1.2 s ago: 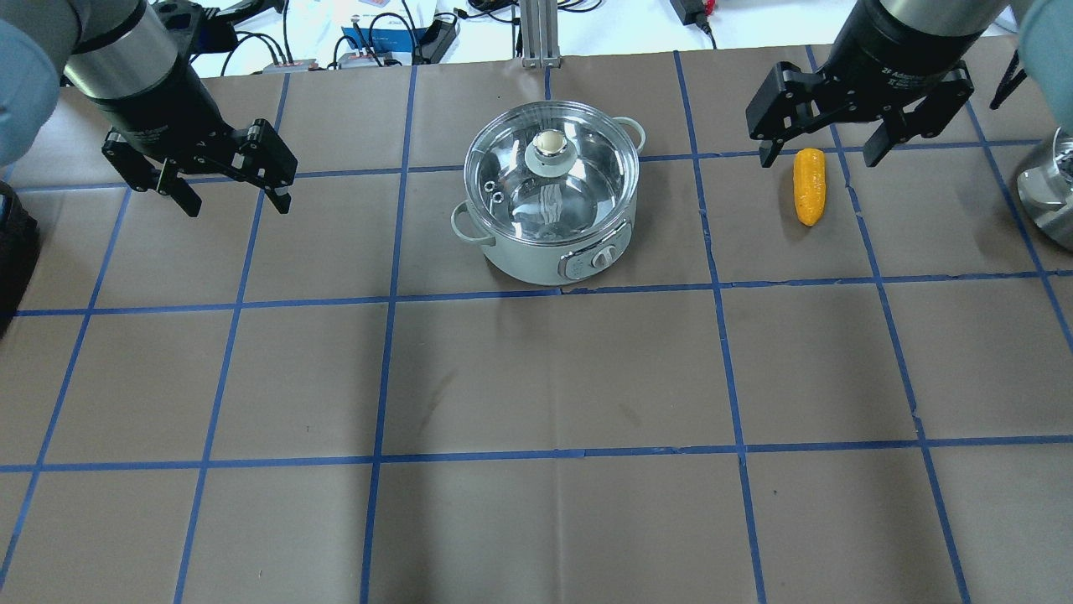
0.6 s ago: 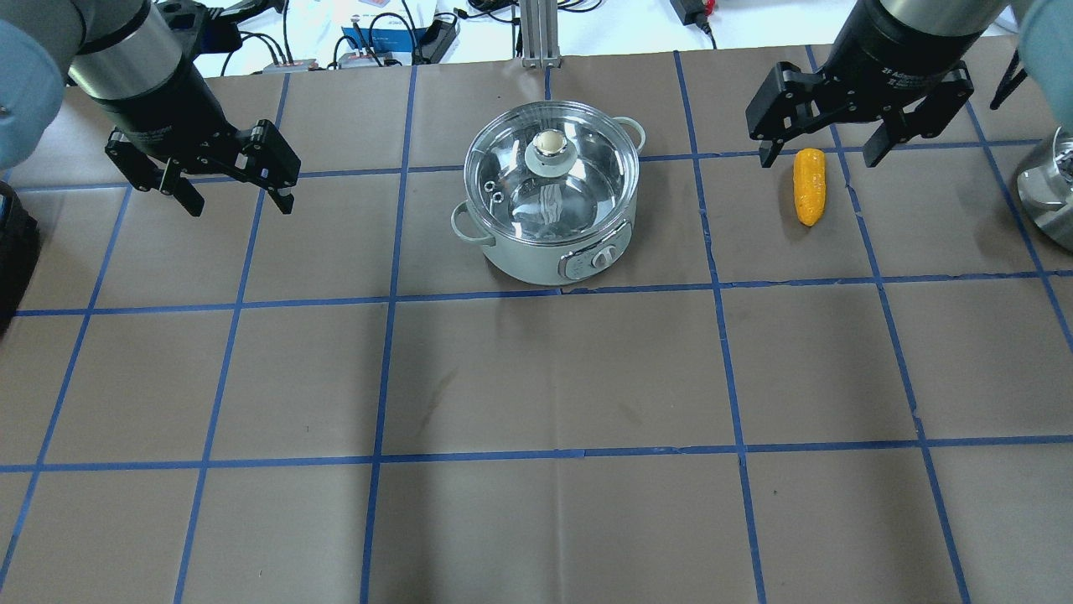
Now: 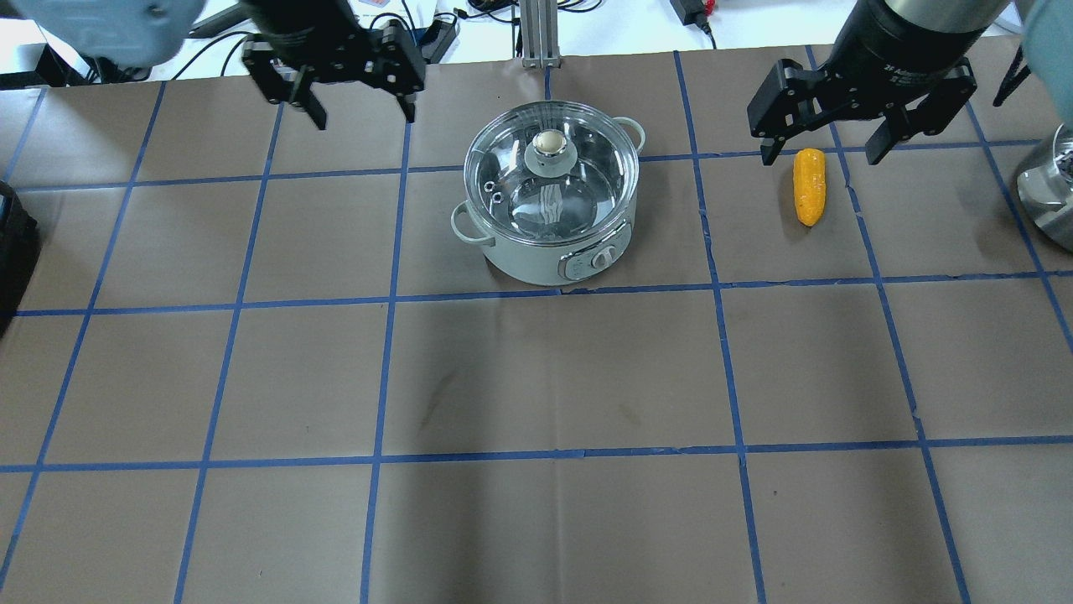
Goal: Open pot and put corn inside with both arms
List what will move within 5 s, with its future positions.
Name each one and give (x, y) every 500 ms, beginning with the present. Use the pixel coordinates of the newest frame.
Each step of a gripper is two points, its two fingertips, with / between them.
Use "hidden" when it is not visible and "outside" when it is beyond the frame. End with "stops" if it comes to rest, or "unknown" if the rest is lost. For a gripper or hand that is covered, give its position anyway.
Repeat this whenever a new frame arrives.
glass pot lid: (552, 171) (552, 171) (552, 171) (552, 171) (552, 170) (553, 168) (528, 148) (367, 132) (319, 178) (324, 224) (326, 226)
yellow corn cob: (810, 186) (810, 186) (810, 186) (810, 186) (810, 186) (810, 186) (810, 186) (810, 187) (777, 160) (723, 126) (665, 153)
robot's left gripper: (331, 122)/(412, 116) (480, 109)/(550, 98) (519, 122)/(583, 108) (521, 135)/(584, 122) (522, 152)/(581, 140) (536, 151)/(570, 145) (501, 112)/(538, 105) (338, 95)/(374, 97) (300, 173)/(330, 177) (307, 206)/(335, 210) (273, 179)/(328, 185)
robot's right gripper: (770, 156)/(866, 155) (769, 157)/(865, 157) (768, 160)/(864, 159) (772, 163)/(867, 162) (808, 158)/(899, 154) (825, 155)/(894, 157) (801, 173)/(857, 177) (789, 183)/(833, 188) (797, 162)/(821, 165) (641, 120)/(666, 119) (545, 150)/(570, 145)

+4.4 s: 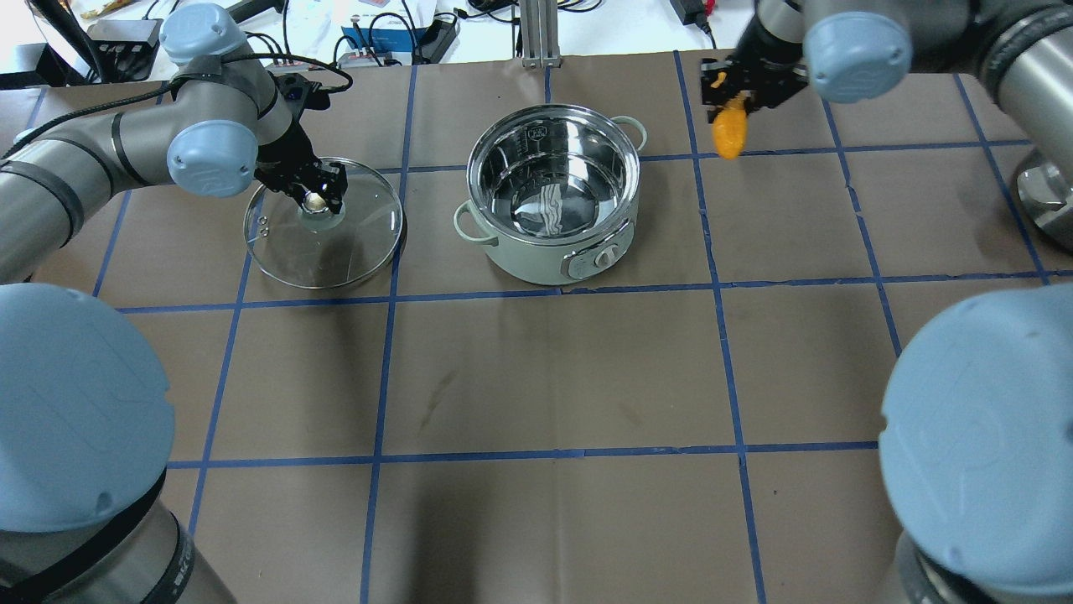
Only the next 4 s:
yellow corn cob: (731, 122) (673, 149) (615, 176) (560, 201) stops
robot's left gripper: (308, 206)/(336, 210) (277, 184)/(332, 190) (231, 158)/(298, 164) (219, 177)/(291, 183) stops
robot's right gripper: (669, 117)/(694, 117) (549, 146)/(574, 141) (546, 190)/(569, 185) (550, 205)/(573, 199) (544, 161)/(606, 148) (682, 124)/(766, 114) (780, 181)/(875, 179) (760, 177)/(853, 173) (749, 170)/(841, 164)

